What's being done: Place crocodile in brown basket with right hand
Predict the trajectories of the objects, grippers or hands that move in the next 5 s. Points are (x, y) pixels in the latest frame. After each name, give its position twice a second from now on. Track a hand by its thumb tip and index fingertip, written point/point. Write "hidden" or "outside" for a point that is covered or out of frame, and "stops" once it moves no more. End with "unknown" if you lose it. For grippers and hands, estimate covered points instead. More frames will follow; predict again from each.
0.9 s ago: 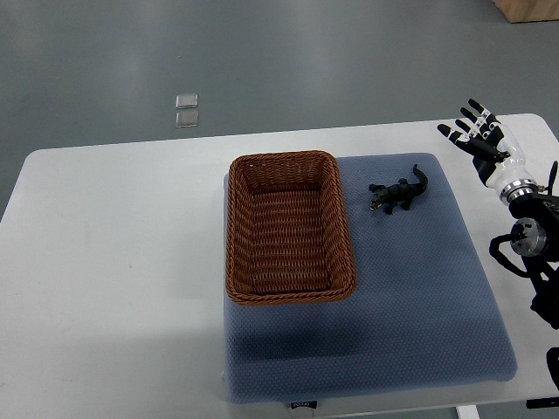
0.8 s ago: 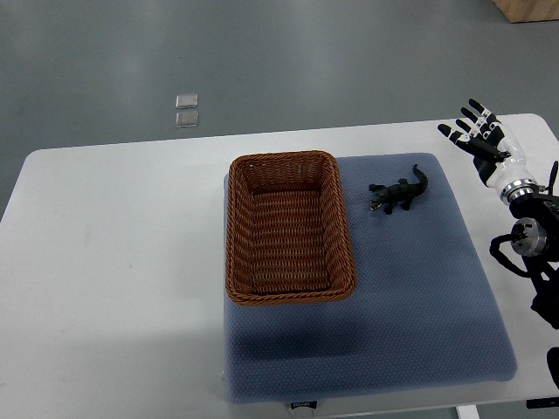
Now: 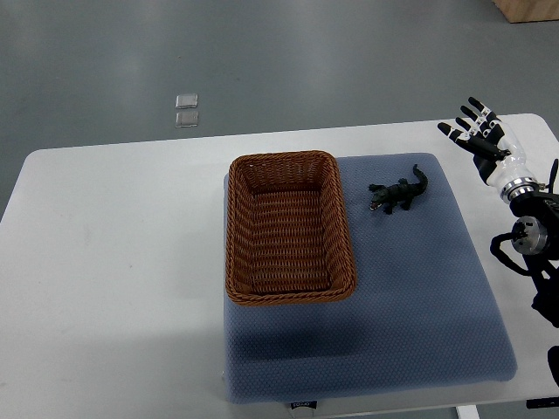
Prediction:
white and black robot hand: (439, 126)/(471, 100) (439, 124)/(469, 97) (438, 123)/(469, 97) (432, 129)/(462, 98) (407, 151)/(422, 100) (426, 193)/(411, 136) (426, 197)/(397, 145) (421, 204)/(390, 158) (415, 211)/(383, 171) (410, 217)/(376, 183) (410, 213)/(382, 182)

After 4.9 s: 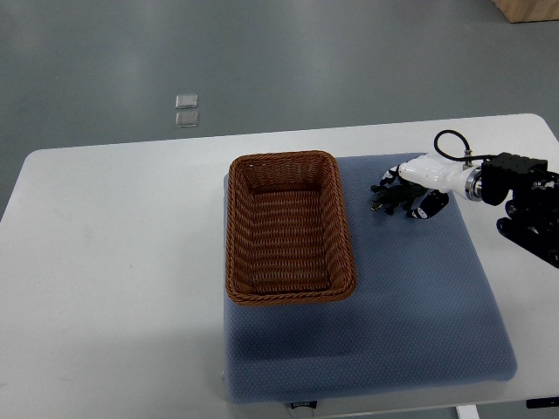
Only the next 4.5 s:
dark toy crocodile: (400, 192) (400, 191) (405, 182) (390, 156) (351, 128) (314, 167) (294, 199) (301, 214) (304, 223) (304, 223)
white and black robot hand: (410, 214)/(382, 182) (410, 212)/(384, 182) (416, 202)/(394, 174) (407, 164)/(386, 149) (369, 134)/(347, 119) (334, 173)/(308, 157) (316, 202)/(282, 173) (327, 190)/(292, 132) (350, 135)/(345, 66) (402, 102)/(427, 55)

